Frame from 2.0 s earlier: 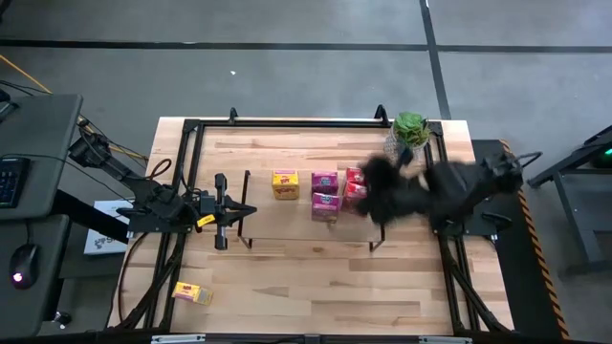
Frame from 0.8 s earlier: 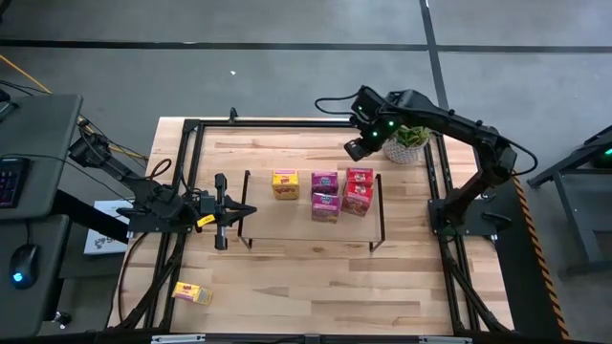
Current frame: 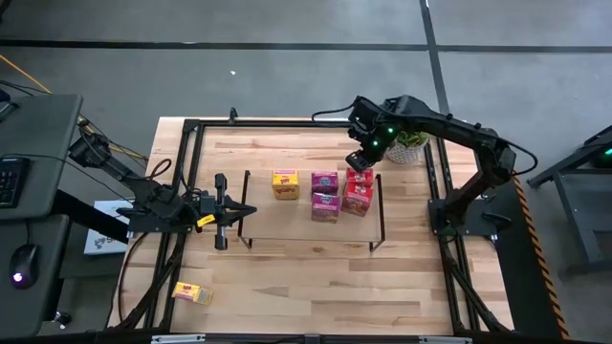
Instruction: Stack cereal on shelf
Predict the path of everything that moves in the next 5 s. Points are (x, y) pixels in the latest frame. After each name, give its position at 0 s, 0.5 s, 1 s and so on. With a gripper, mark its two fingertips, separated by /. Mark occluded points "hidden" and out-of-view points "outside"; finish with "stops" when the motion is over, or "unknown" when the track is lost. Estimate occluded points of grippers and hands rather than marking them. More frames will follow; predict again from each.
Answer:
robot's right gripper: (357, 170)/(357, 170) (356, 177)/(356, 177) (356, 179)/(356, 179) (356, 183)/(356, 183) (357, 186)/(357, 186) (356, 187)/(356, 187) (357, 180)/(357, 180) (354, 141)/(354, 141) (355, 169)/(355, 169) (372, 227)/(372, 227) (359, 214)/(359, 214)

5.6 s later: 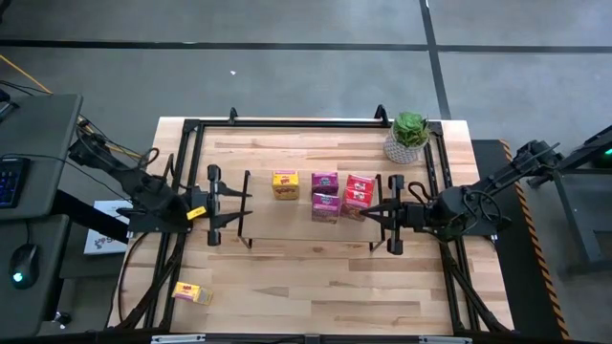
yellow cereal box: (192, 293) hidden hidden hidden hidden hidden hidden hidden (217, 301) (251, 274) (290, 221)
robot's left gripper: (253, 197)/(253, 210) (256, 218)/(246, 246) (239, 273)/(231, 300) (204, 280)/(203, 306) (197, 280)/(196, 306) (193, 282)/(191, 306) (195, 276)/(192, 299) (194, 285)/(192, 301) (204, 295)/(202, 304) (241, 265)/(239, 275) (279, 211)/(277, 221)

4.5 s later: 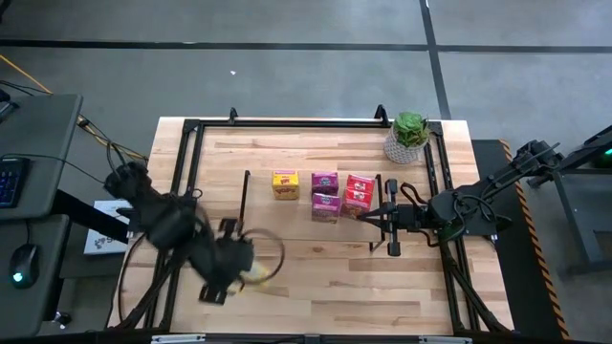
yellow cereal box: (251, 274) (290, 221) (282, 226) (287, 212) stops
robot's left gripper: (241, 265)/(239, 275) (279, 211)/(277, 221) (278, 208)/(277, 217) (280, 203)/(279, 212) (278, 203)/(277, 214) (285, 203)/(283, 217) (288, 197)/(286, 214) (287, 194)/(285, 211) (257, 183)/(260, 203) (254, 191)/(253, 209) (265, 195)/(259, 211)

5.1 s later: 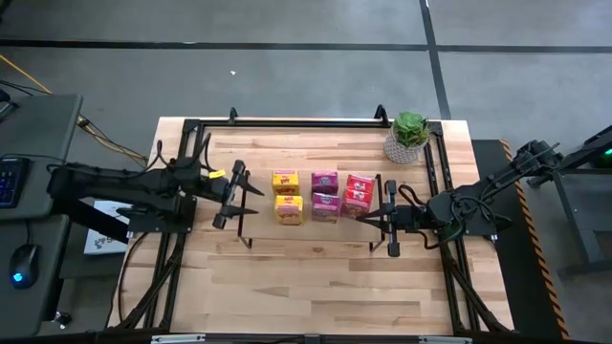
robot's left gripper: (264, 196)/(259, 212) (240, 190)/(234, 206) (236, 194)/(234, 204) (237, 200)/(237, 200) (240, 203)/(240, 203) stops
robot's right gripper: (356, 219)/(356, 219) (356, 219)/(356, 219) (356, 219)/(356, 219) (356, 219)/(356, 219) (356, 216)/(356, 216) (359, 214)/(359, 214) (365, 209)/(365, 208) (390, 203)/(390, 203) (394, 190)/(394, 190) (388, 188)/(388, 188) (383, 199)/(383, 199)

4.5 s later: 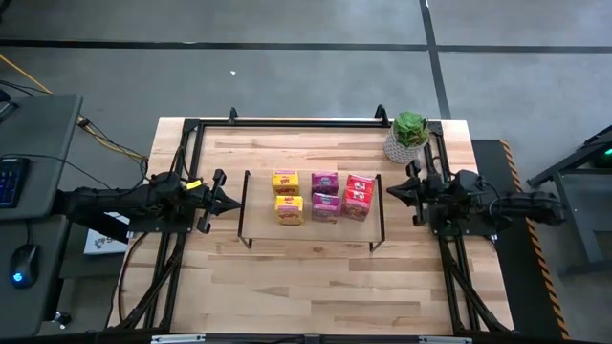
robot's right gripper: (387, 189)/(387, 189) (382, 200)/(382, 200) stops

